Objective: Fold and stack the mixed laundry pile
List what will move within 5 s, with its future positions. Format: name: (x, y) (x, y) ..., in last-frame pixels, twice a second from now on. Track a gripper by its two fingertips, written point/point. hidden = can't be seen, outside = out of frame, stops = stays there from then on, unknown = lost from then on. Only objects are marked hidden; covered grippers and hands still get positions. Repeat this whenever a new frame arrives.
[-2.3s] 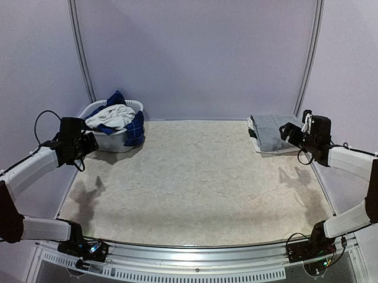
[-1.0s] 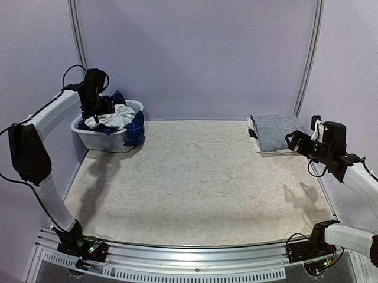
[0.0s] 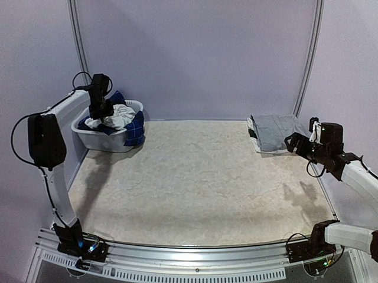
white t-shirt: (112, 117) (112, 117) (112, 117) (112, 111) (126, 109) (147, 112) (170, 126) (180, 141) (183, 148) (180, 148) (177, 147)
robot's left gripper: (100, 116)/(109, 114) (103, 115)/(110, 113) (107, 113)/(107, 113) (109, 89)/(109, 89) (131, 78)/(131, 78) (152, 63)/(152, 63) (186, 73)/(186, 73) (235, 128)/(235, 128) (236, 143)/(236, 144) (207, 122)/(207, 122) (202, 113)/(202, 113)
robot's right gripper: (285, 139)/(302, 147) (285, 140)/(302, 148) (283, 142)/(301, 150) (283, 142)/(301, 150) (283, 142)/(300, 150) (284, 140)/(301, 148) (284, 136)/(299, 142) (289, 136)/(303, 142) (269, 153)/(281, 160) (228, 160)/(241, 162) (214, 158)/(226, 156)

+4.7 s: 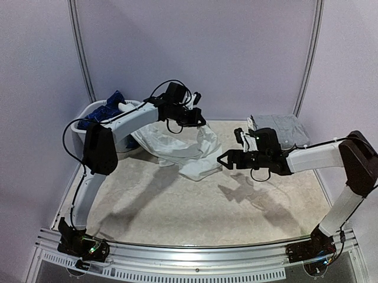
white t-shirt: (177, 147) (177, 146) (175, 144) (173, 143) (173, 144) (172, 144) (172, 144) (174, 144) (214, 156) (242, 171) (248, 175)
robot's left gripper: (205, 123)/(205, 123) (200, 106)/(201, 106) (197, 111)/(197, 111) (192, 107)/(193, 107) (192, 109)/(192, 109) (192, 109)/(192, 109) (192, 109)/(192, 109) (192, 108)/(193, 108) (211, 121)/(230, 123) (181, 121)/(201, 125) (170, 157)/(183, 161)
robot's right gripper: (217, 160)/(230, 159) (213, 154)/(223, 152) (209, 150)/(220, 147) (211, 166)/(218, 161) (208, 164)/(214, 160) (205, 164)/(212, 159) (205, 165)/(207, 164) (210, 164)/(210, 164) (275, 149)/(276, 149) (310, 153)/(310, 153) (307, 153)/(307, 153)

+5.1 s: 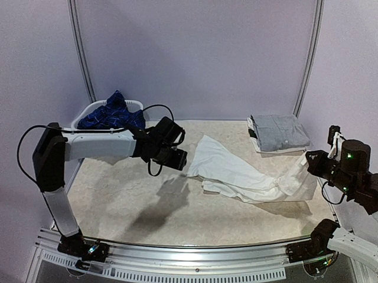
white t-shirt: (248, 175) (248, 175) (248, 175) (248, 175) (247, 175) (244, 176) (238, 174) (233, 167) (231, 161) (222, 165) (207, 192)
robot's left gripper: (172, 160)/(186, 163) (178, 171)/(189, 176) (183, 173)/(192, 178) (187, 174)/(191, 176) (189, 174)/(189, 174) (173, 161)/(173, 161) (155, 142)/(155, 142) (130, 124)/(130, 124) (101, 97)/(101, 97) (82, 69)/(82, 69) (122, 138)/(122, 138)
robot's right gripper: (306, 153)/(307, 153) (306, 153)/(306, 153) (304, 153)/(305, 153) (303, 153)/(304, 153) (303, 153)/(303, 153) (306, 151)/(306, 151) (306, 141)/(306, 141) (324, 115)/(324, 115) (364, 88)/(363, 88) (363, 45)/(363, 45) (282, 124)/(283, 124)

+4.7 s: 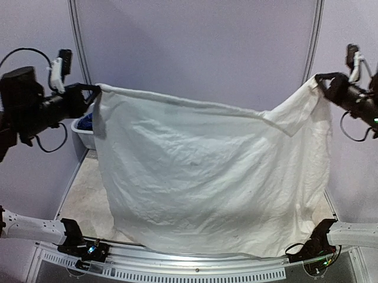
white t-shirt: (213, 172) (204, 202) (204, 201) (203, 200) (202, 198) stops
robot's left gripper: (102, 90)/(102, 90) (122, 155)/(122, 155) (125, 153)/(125, 153) (128, 144)/(128, 144) (119, 134)/(136, 131) (122, 146)/(139, 145) (121, 159)/(138, 160) stops
robot's right gripper: (314, 76)/(314, 76) (276, 133)/(276, 133) (261, 128)/(261, 128) (255, 124)/(255, 124) (243, 109)/(254, 113) (242, 141)/(252, 146) (237, 150)/(243, 155) (236, 153)/(242, 157) (236, 151)/(239, 153) (234, 141)/(234, 141) (226, 130)/(230, 134)

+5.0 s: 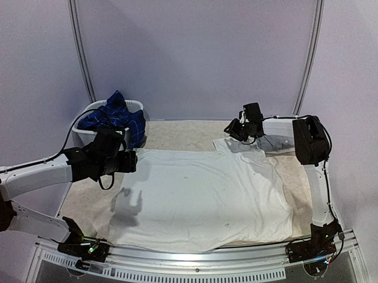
white t-shirt: (203, 196) (203, 196) (203, 194) (203, 192) (203, 190) (201, 181) stops
robot's left gripper: (120, 159)/(137, 159) (124, 162)/(141, 163) (133, 180)/(149, 184) (136, 197)/(150, 202) (146, 188)/(158, 191) (144, 177)/(156, 179) (121, 182)/(139, 184) (100, 208)/(115, 207) (108, 215)/(119, 214) (114, 219)/(123, 219) (121, 217)/(121, 217)
robot's right gripper: (225, 130)/(230, 134) (227, 121)/(235, 126) (237, 177)/(248, 176) (249, 190)/(260, 189) (244, 184)/(255, 184) (241, 166)/(250, 166) (244, 161)/(259, 162) (260, 166)/(279, 173) (260, 168)/(279, 176) (263, 169)/(282, 177) (267, 174)/(287, 182)

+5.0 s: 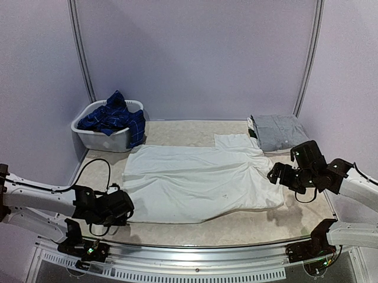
white t-shirt: (200, 180) (201, 180) (202, 180) (202, 178) (203, 177) (203, 172) stops
robot's left gripper: (121, 216)/(121, 216) (131, 204)/(132, 204) (130, 201)/(130, 201) (122, 199)/(122, 199) (112, 197)/(112, 197) (110, 187)/(110, 187) (113, 174)/(113, 174) (119, 176)/(119, 176) stops
robot's right gripper: (268, 175)/(288, 183) (274, 196)/(292, 205) (269, 201)/(280, 210) (276, 203)/(276, 203) (284, 199)/(284, 199) (284, 186)/(284, 186) (279, 169)/(279, 169) (270, 168)/(270, 168) (266, 164)/(284, 169) (253, 193)/(269, 196) (243, 200)/(254, 201)

